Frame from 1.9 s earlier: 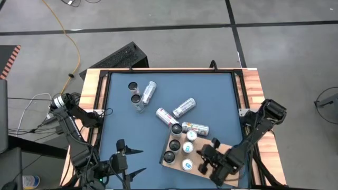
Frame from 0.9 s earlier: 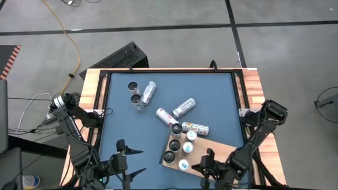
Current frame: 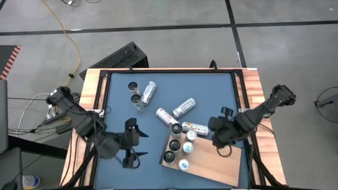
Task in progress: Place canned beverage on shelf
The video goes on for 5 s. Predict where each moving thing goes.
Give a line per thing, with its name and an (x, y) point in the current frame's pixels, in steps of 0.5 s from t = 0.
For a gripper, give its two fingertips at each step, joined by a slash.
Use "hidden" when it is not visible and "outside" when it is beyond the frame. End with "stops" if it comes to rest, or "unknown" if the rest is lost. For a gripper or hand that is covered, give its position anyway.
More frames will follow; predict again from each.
silver can with orange label: (195, 128) (195, 128) (195, 128) (195, 128) (197, 125) (207, 112) (210, 117) (221, 132) (229, 147) (232, 158) (234, 169)
robot's left gripper: (150, 138)/(149, 153) (148, 123)/(148, 138) (150, 120)/(150, 135) stops
robot's right gripper: (213, 128)/(215, 122) (206, 125)/(208, 116) (203, 129)/(204, 121) (202, 133)/(204, 124) (203, 128)/(205, 122) (218, 115)/(220, 109) (220, 121)/(223, 115) (228, 141)/(232, 136) (250, 161)/(255, 156) (256, 167)/(261, 160) (241, 176)/(244, 168)

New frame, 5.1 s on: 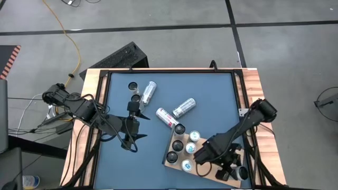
silver can with orange label: (235, 171) (238, 174) (234, 171) (239, 169) (237, 169) (233, 167) (236, 167) (237, 167) (233, 166) (228, 164) (225, 164)
robot's right gripper: (239, 178)/(242, 170) (242, 181)/(245, 173) (235, 176)/(238, 169) (242, 175)/(245, 168) (239, 175)/(244, 166) (233, 172)/(239, 163) (237, 173)/(242, 164) (239, 174)/(243, 164) (233, 172)/(239, 162) (229, 169)/(236, 160) (225, 165)/(231, 156)

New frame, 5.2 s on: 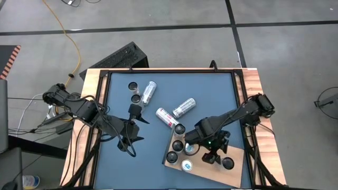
robot's left gripper: (149, 124)/(145, 138) (149, 124)/(145, 138) (150, 125)/(146, 140) (151, 125)/(147, 140) (152, 125)/(149, 140) (153, 125)/(149, 140) (153, 125)/(149, 140) (153, 124)/(150, 139) (156, 119)/(154, 135) stops
robot's right gripper: (221, 163)/(227, 154) (208, 160)/(212, 149) (216, 167)/(220, 156) (226, 160)/(232, 150) (227, 164)/(232, 154) (226, 161)/(231, 150) (230, 164)/(235, 153) (213, 148)/(217, 137) (183, 132)/(189, 119) (197, 157)/(198, 143) (225, 158)/(229, 147)

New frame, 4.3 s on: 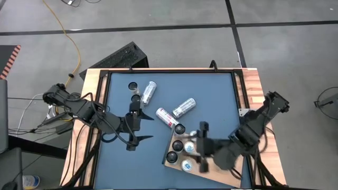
robot's right gripper: (183, 154)/(184, 139) (218, 154)/(222, 142) (227, 160)/(231, 149) (228, 163)/(232, 152) (228, 168)/(233, 153) (227, 173)/(231, 157) (225, 166)/(230, 154) (227, 164)/(229, 155) (234, 168)/(233, 159) (242, 175)/(238, 166) (242, 180)/(237, 170)

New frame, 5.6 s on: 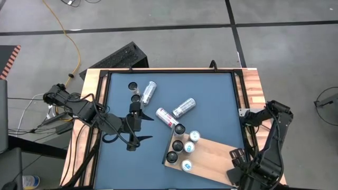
robot's left gripper: (154, 120)/(154, 136) (155, 120)/(154, 136) (155, 120)/(154, 135) (155, 120)/(154, 135) (155, 120)/(154, 135) (155, 120)/(153, 135) (155, 120)/(153, 135) (155, 120)/(154, 135) (160, 124)/(159, 139) (167, 126)/(166, 142) (170, 126)/(169, 143)
robot's right gripper: (242, 181)/(236, 169) (242, 183)/(237, 171) (242, 179)/(237, 168) (242, 180)/(236, 168) (242, 174)/(237, 162) (238, 178)/(234, 165) (236, 178)/(233, 164) (228, 175)/(230, 162) (233, 165)/(241, 156) (234, 168)/(244, 162) (227, 166)/(236, 160)

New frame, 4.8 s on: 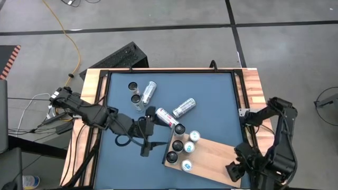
robot's left gripper: (170, 127)/(169, 143) (170, 124)/(170, 139) (170, 122)/(170, 138) (170, 121)/(170, 137) (171, 120)/(171, 136) (171, 119)/(171, 135) (171, 118)/(171, 134) (171, 116)/(172, 131) (170, 116)/(170, 131) stops
robot's right gripper: (227, 166)/(236, 159) (228, 170)/(238, 163) (236, 175)/(244, 165) (240, 177)/(240, 164) (241, 176)/(237, 163) (244, 176)/(235, 164) (239, 175)/(232, 162) (230, 173)/(238, 163) (233, 172)/(245, 169) (231, 173)/(243, 170) (239, 175)/(252, 172)

